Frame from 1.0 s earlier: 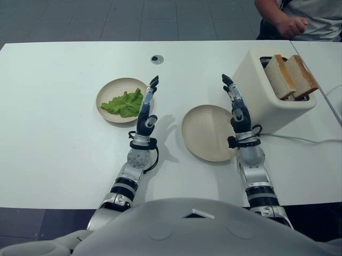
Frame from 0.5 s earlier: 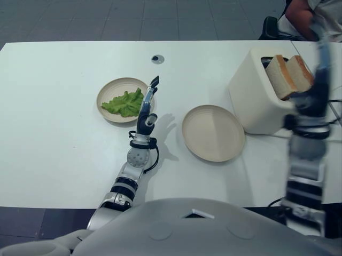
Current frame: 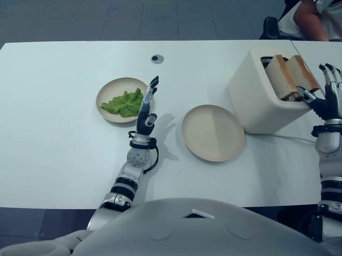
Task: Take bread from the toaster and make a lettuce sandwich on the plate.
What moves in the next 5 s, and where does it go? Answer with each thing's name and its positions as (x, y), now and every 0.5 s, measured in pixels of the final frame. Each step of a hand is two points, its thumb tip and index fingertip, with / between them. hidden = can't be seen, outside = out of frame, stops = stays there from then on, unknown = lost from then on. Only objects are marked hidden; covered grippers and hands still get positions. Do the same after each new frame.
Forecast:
white bread slice: (300, 79) (320, 33) (260, 82) (201, 132) (180, 153) (185, 154) (189, 156) (190, 158) (190, 158) (192, 158) (198, 156)
white bread slice: (280, 79) (280, 79) (280, 79) (280, 79) (280, 79) (280, 79) (280, 79) (284, 74) (219, 86) (181, 143) (184, 143)
green lettuce leaf: (125, 104) (125, 104) (125, 104) (126, 103) (141, 113) (164, 130) (188, 147) (188, 148) (188, 148) (190, 148) (195, 147)
large beige plate: (213, 133) (213, 133) (200, 145) (188, 156) (184, 160) (187, 159) (189, 157) (190, 159) (190, 159) (192, 158) (197, 156)
left robot hand: (154, 117)/(158, 76) (153, 117)/(157, 76) (145, 116)/(142, 82) (136, 114)/(127, 89) (143, 122)/(137, 99) (161, 138)/(162, 113) (179, 153)/(188, 127) (166, 138)/(174, 94) (127, 134)/(136, 60) (174, 187)/(202, 142) (181, 197)/(209, 155)
right robot hand: (297, 88)/(320, 65) outside outside (189, 149)/(182, 124) (204, 139)/(199, 107) (228, 121)/(227, 79) (253, 103)/(254, 51) (279, 85)/(293, 66) (234, 87)/(244, 73) (192, 131)/(188, 121) (191, 132)/(188, 121)

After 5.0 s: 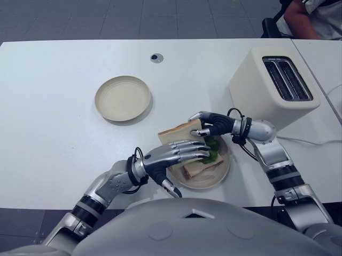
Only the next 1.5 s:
white bread slice: (198, 156) (198, 156) (200, 152) (182, 125)
white bread slice: (184, 143) (196, 143) (200, 145) (182, 119)
green lettuce leaf: (195, 147) (194, 146) (197, 141) (179, 114)
large beige plate: (197, 156) (197, 155) (200, 151) (181, 126)
left robot hand: (181, 197)/(209, 155) (186, 197)/(220, 153) (191, 186)/(215, 153) (156, 167)/(197, 110)
right robot hand: (191, 132)/(188, 121) (203, 131)/(200, 120) (233, 85)/(216, 73) (224, 166)/(216, 159)

